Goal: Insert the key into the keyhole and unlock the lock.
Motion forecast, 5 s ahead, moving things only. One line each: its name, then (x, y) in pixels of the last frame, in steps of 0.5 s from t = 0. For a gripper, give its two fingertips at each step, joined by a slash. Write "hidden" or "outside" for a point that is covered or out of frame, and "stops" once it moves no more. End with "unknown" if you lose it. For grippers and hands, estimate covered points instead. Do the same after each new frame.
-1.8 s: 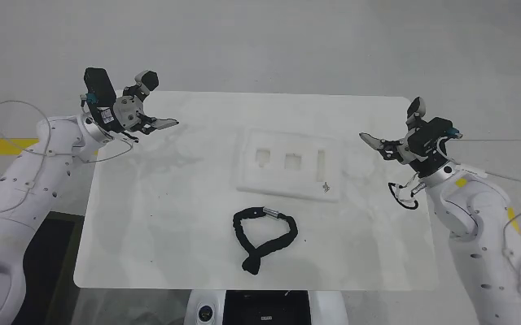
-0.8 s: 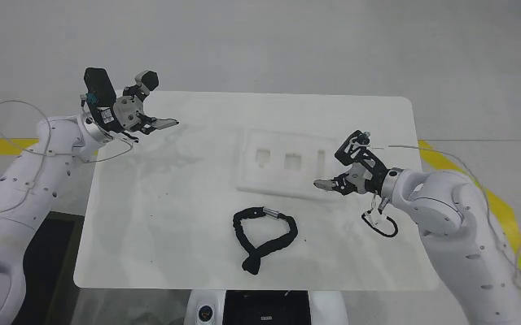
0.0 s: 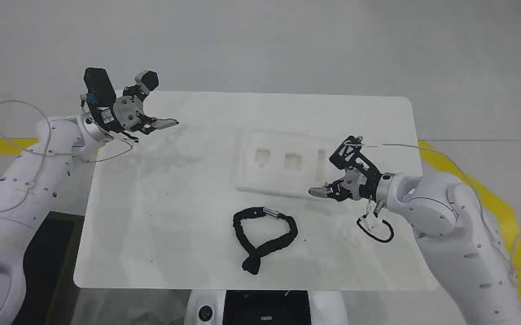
small silver key: (326, 188) (326, 188) (326, 188) (326, 188) (326, 188) (326, 187) (328, 184) (331, 180) (336, 177) (321, 174) (317, 173)
robot's right gripper: (308, 195)/(336, 159) (306, 202)/(341, 173) (304, 200)/(337, 179) (311, 194)/(332, 183) (315, 191)/(330, 184) (324, 186)/(327, 185) (329, 181)/(329, 181) (334, 177)/(335, 177) (340, 171)/(340, 170) (322, 171)/(322, 171) (321, 173)/(322, 173)

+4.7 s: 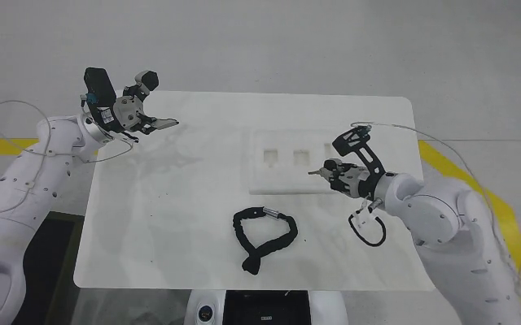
robot's left gripper: (154, 72)/(177, 123) (154, 72)/(177, 123) (180, 84)/(196, 139) (242, 146)/(233, 203) (261, 176)/(242, 229) (268, 180)/(247, 231) (268, 178)/(249, 230) (276, 196)/(255, 246) (271, 194)/(254, 242) (272, 195)/(256, 239) (273, 197)/(260, 232)

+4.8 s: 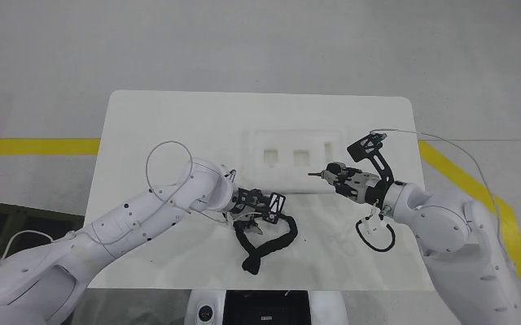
small silver key: (317, 174) (317, 174) (317, 174) (317, 174) (317, 174) (317, 174) (313, 177) (308, 180) (301, 185) (284, 191) (275, 191)
black fabric-covered chain lock: (264, 236) (264, 236) (264, 236) (264, 236) (264, 236) (264, 236) (260, 234) (255, 231) (250, 227) (244, 218) (242, 211)
robot's left gripper: (272, 196)/(259, 235) (272, 203)/(264, 225) (272, 203)/(266, 224) (272, 205)/(267, 225) (270, 204)/(267, 222) (273, 207)/(270, 219) (272, 206)/(271, 211) (266, 201)/(266, 207) (255, 192)/(255, 199) (249, 186)/(250, 193) (247, 177)/(247, 184)
robot's right gripper: (322, 173)/(322, 173) (322, 173)/(322, 173) (322, 173)/(322, 173) (322, 173)/(322, 173) (322, 173)/(322, 173) (322, 173)/(322, 173) (322, 173)/(322, 173) (316, 175)/(316, 175) (307, 183)/(307, 183) (288, 190)/(288, 189) (282, 188)/(282, 188)

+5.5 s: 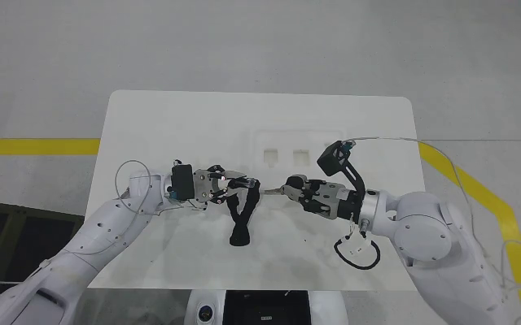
small silver key: (275, 191) (272, 187) (269, 184) (266, 183) (264, 184) (263, 184) (263, 183) (259, 182) stops
robot's right gripper: (282, 188)/(282, 188) (279, 189)/(279, 189) (273, 184)/(274, 184) (271, 182)/(271, 182) (270, 181)/(270, 181) (268, 181)/(268, 181) (268, 182)/(268, 182) (263, 183)/(264, 183) (258, 181)/(258, 181) stops

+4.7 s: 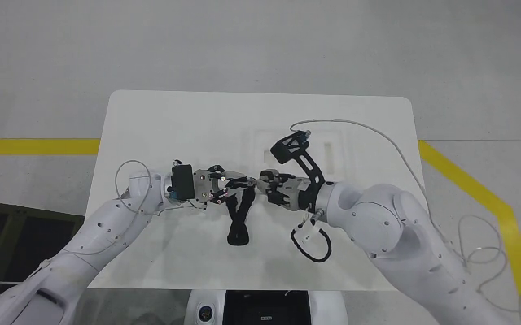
robot's right gripper: (256, 183)/(256, 183) (245, 189)/(260, 178) (248, 192)/(268, 172) (263, 221)/(287, 166) (265, 226)/(281, 160) (271, 214)/(277, 149) (263, 197)/(264, 161) (261, 188)/(261, 168) (258, 185)/(258, 173) stops

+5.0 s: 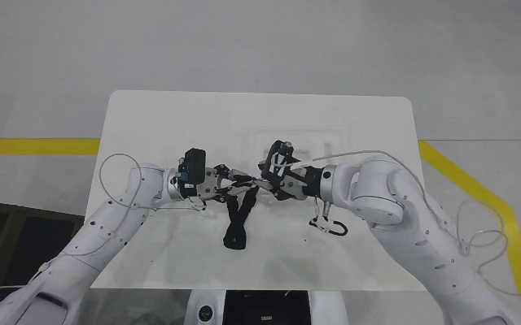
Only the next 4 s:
small silver key: (258, 180) (254, 176) (249, 172) (245, 165) (241, 158) (237, 151) stops
black fabric-covered chain lock: (239, 213) (240, 212) (241, 211) (241, 209) (239, 205) (238, 202) stops
robot's left gripper: (252, 178)/(252, 185) (252, 178)/(252, 185) (247, 175)/(247, 182) (217, 163)/(219, 168) (216, 154)/(218, 160) (207, 134)/(222, 177) (170, 105)/(192, 150) (165, 101)/(188, 146) (165, 101)/(188, 146)
robot's right gripper: (254, 183)/(258, 172) (253, 180)/(254, 179) (246, 207)/(267, 158) (266, 202)/(294, 147) (283, 193)/(317, 148) (285, 191)/(319, 146) (313, 164)/(360, 125) (319, 159)/(369, 122) (319, 159)/(370, 122)

